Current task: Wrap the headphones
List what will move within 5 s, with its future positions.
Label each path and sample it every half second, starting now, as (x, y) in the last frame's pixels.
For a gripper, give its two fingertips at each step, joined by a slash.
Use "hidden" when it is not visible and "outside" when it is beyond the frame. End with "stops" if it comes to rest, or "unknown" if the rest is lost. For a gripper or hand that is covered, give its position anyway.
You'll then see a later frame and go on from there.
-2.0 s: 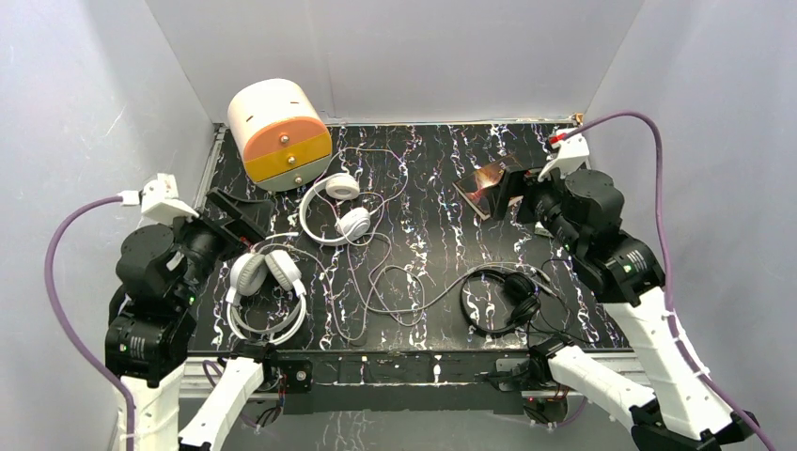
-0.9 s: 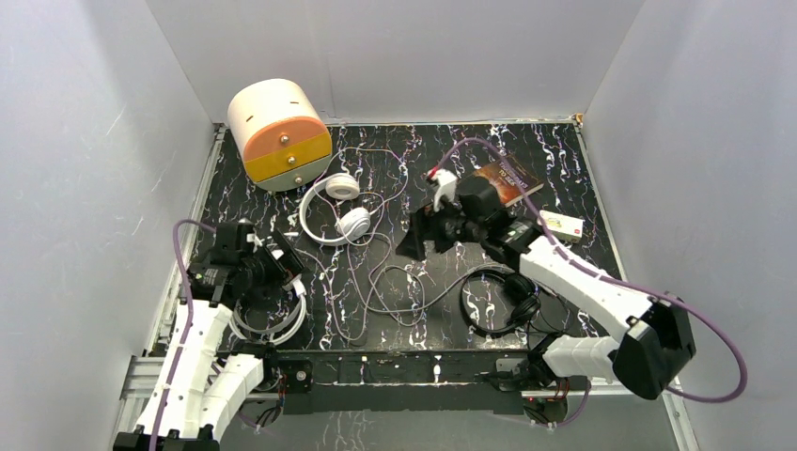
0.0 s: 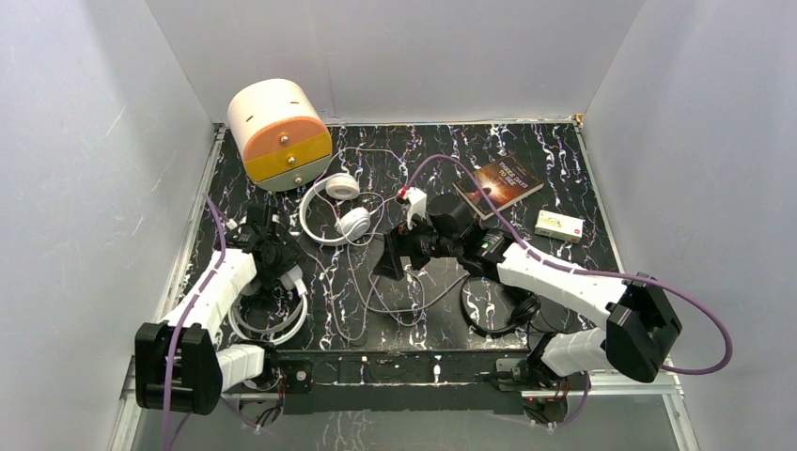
large white headset with microphone and grey cable: (268, 294) (323, 275) (350, 265) (349, 265) (349, 264) (344, 267) (350, 230) (352, 207) (357, 197) stops
small white headphones: (335, 209) (347, 198) (354, 192) stops
robot's left gripper: (284, 280)/(303, 264) (349, 263)/(363, 259) (353, 255)/(386, 256) (303, 254)/(338, 244) (294, 271)/(326, 259) (291, 277)/(323, 266) (291, 255)/(323, 238) (298, 230)/(332, 210) (304, 218)/(330, 203) (318, 215)/(324, 211) (315, 225)/(316, 224)
robot's right gripper: (374, 269)/(396, 253) (397, 253)/(427, 238) (408, 257)/(439, 244) (369, 257)/(402, 252) (368, 252)/(401, 257) (372, 262)/(386, 265) (377, 222)/(391, 228) (384, 202)/(399, 209) (384, 194)/(398, 203) (386, 195)/(400, 204) (370, 212)/(407, 211)

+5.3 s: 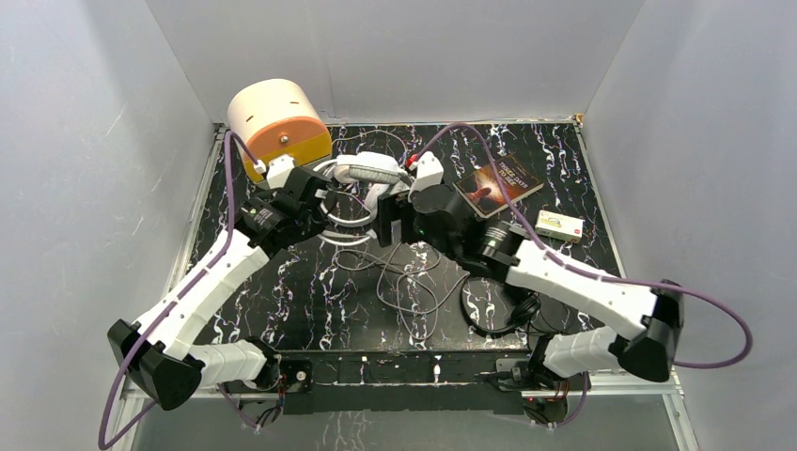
large white headset with microphone and grey cable: (355, 197) (342, 148) (334, 111) (328, 92) (345, 103) (371, 125) (373, 134) (372, 131) (374, 130) (384, 161) (395, 213)
robot's left gripper: (313, 223)/(314, 223) (297, 191)/(298, 190) (298, 159)/(299, 158) (299, 143)/(300, 142) (275, 123)/(276, 122) (243, 141)/(244, 140) (339, 173)/(340, 172) (340, 171)/(341, 170) (345, 170)/(346, 169) (355, 170)/(356, 169) (373, 201)/(373, 201)
robot's right gripper: (373, 223)/(410, 212) (429, 249)/(463, 225) (417, 224)/(448, 205) (396, 249)/(403, 226) (414, 218)/(415, 217) (456, 214)/(458, 214) (433, 238)/(457, 225) (422, 233)/(441, 210) (414, 230)/(426, 204) (409, 227)/(413, 210) (416, 203)/(416, 203)

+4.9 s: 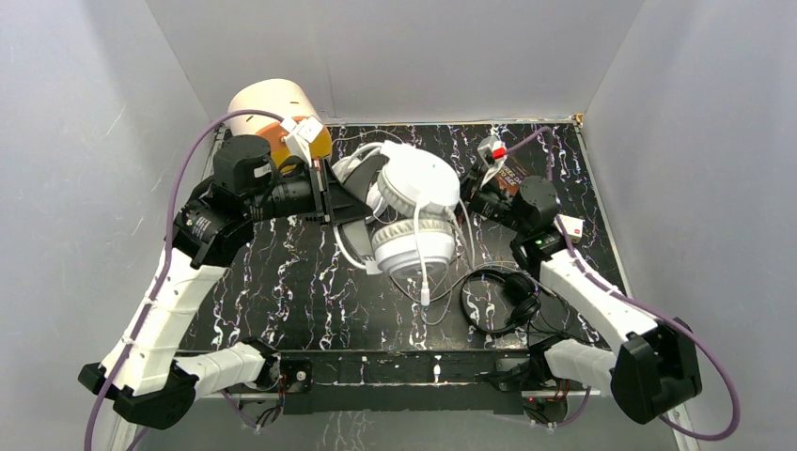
large white headset with microphone and grey cable: (398, 211) (363, 237) (361, 235) (347, 220) (334, 186) (331, 151) (329, 132) (325, 123) (324, 117) (327, 115) (331, 114)
robot's left gripper: (370, 210)/(371, 210) (317, 229)/(318, 230) (309, 239)/(310, 239) (304, 232)/(305, 232) (293, 200)/(294, 200) (297, 176)/(297, 176) (307, 171)/(307, 170) (306, 163)/(307, 162) (311, 160)/(312, 159) (316, 159)/(316, 158) (309, 149)/(309, 149)
robot's right gripper: (424, 191)/(424, 191) (453, 125)/(453, 125) (423, 138)/(423, 138) (446, 148)/(447, 147) (438, 216)/(438, 216) (409, 269)/(409, 268) (396, 270)/(400, 237) (403, 251)/(416, 213) (397, 227)/(417, 194) (374, 205)/(394, 180) (376, 190)/(376, 190)

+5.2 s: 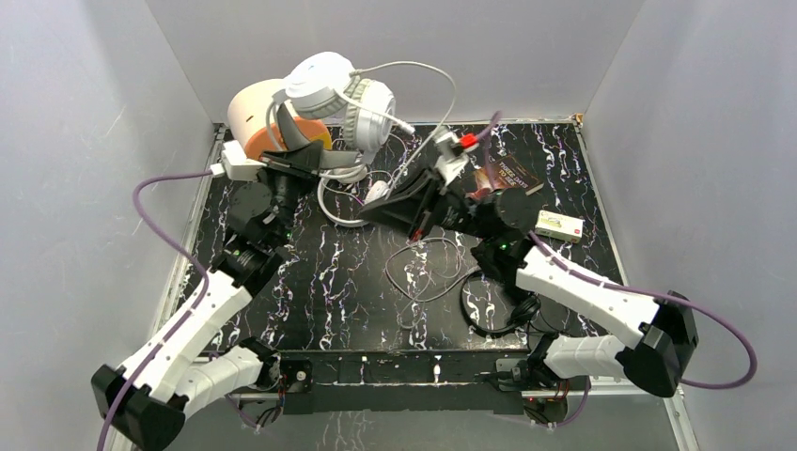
large white headset with microphone and grey cable: (333, 113) (308, 100) (319, 86) (330, 98) (341, 111) (354, 140) (363, 181) (356, 234) (359, 274) (376, 260) (377, 241)
robot's left gripper: (317, 142)/(318, 141) (311, 132)/(311, 132) (317, 120)/(317, 119) (323, 122)/(323, 122) (346, 146)/(346, 146) (357, 170)/(357, 170) (345, 198)/(346, 198) (323, 220)/(324, 221) (329, 222)/(330, 223) (353, 221)/(353, 221) (338, 227)/(339, 228)
robot's right gripper: (360, 209)/(360, 208) (352, 222)/(352, 222) (314, 262)/(314, 262) (327, 283)/(327, 282) (356, 266)/(356, 265) (391, 257)/(392, 256) (418, 232)/(419, 232) (448, 160)/(449, 160) (399, 186)/(400, 186) (385, 156)/(385, 155) (406, 163)/(406, 163)

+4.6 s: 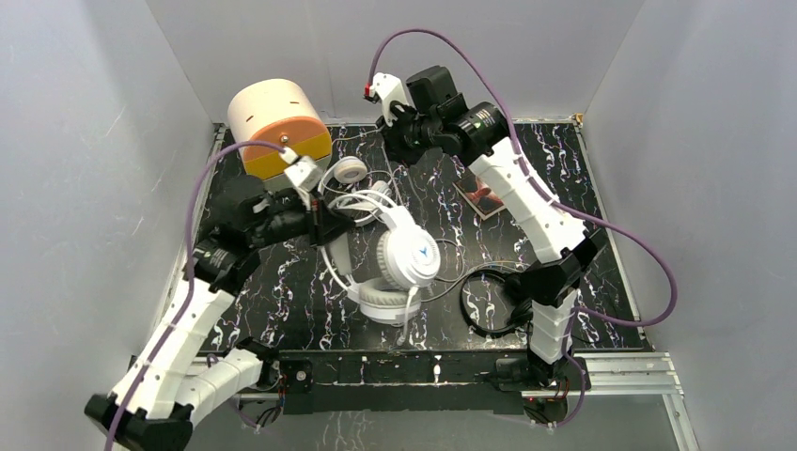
large white headset with microphone and grey cable: (381, 257) (376, 235) (371, 213) (365, 191) (367, 164) (369, 152) (371, 145) (375, 130) (383, 116) (375, 145) (360, 165)
robot's left gripper: (355, 222)/(356, 223) (335, 226)/(336, 227) (310, 213)/(311, 213) (315, 200)/(316, 200) (320, 172)/(321, 172) (322, 166)/(323, 166) (328, 165)/(329, 164) (334, 153)/(335, 152) (350, 135)/(350, 134) (295, 153)/(296, 153) (317, 162)/(318, 162)
robot's right gripper: (386, 156)/(387, 156) (406, 164)/(406, 164) (381, 214)/(381, 213) (356, 231)/(360, 229) (377, 258)/(398, 235) (433, 305)/(458, 285) (389, 284)/(403, 257) (374, 262)/(383, 247) (390, 227)/(390, 227) (417, 276)/(417, 276) (421, 277)/(421, 277)

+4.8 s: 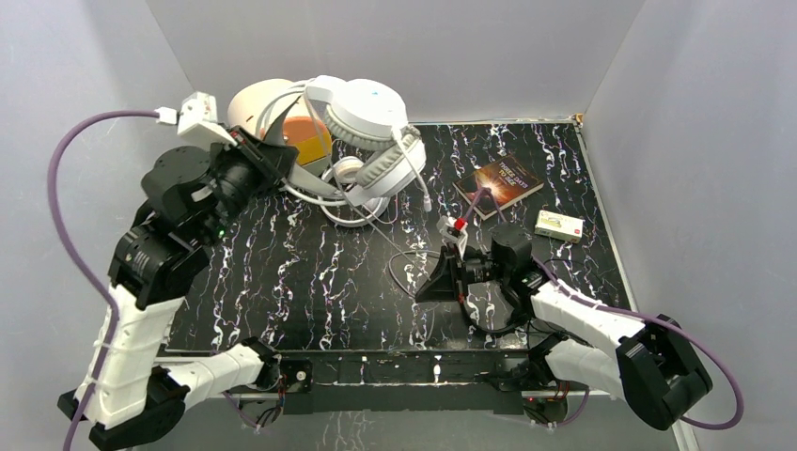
large white headset with microphone and grey cable: (347, 141) (388, 218) (379, 236) (365, 248) (366, 225) (369, 199) (368, 182) (367, 169) (359, 151) (359, 145) (365, 147)
robot's left gripper: (291, 148)/(292, 147) (349, 205)/(350, 205) (327, 225)/(328, 225) (331, 206)/(332, 207) (329, 187)/(330, 188) (329, 184)/(331, 184) (317, 178)/(318, 178) (311, 173)/(313, 173) (309, 165)/(310, 165) (315, 159)/(316, 159) (316, 147)/(317, 146)
robot's right gripper: (415, 296)/(415, 296) (419, 244)/(419, 244) (425, 218)/(425, 218) (414, 226)/(414, 226) (384, 222)/(385, 222) (366, 237)/(372, 231) (360, 254)/(372, 235) (361, 277)/(375, 251) (377, 271)/(387, 255) (386, 252)/(409, 226) (376, 263)/(391, 238)

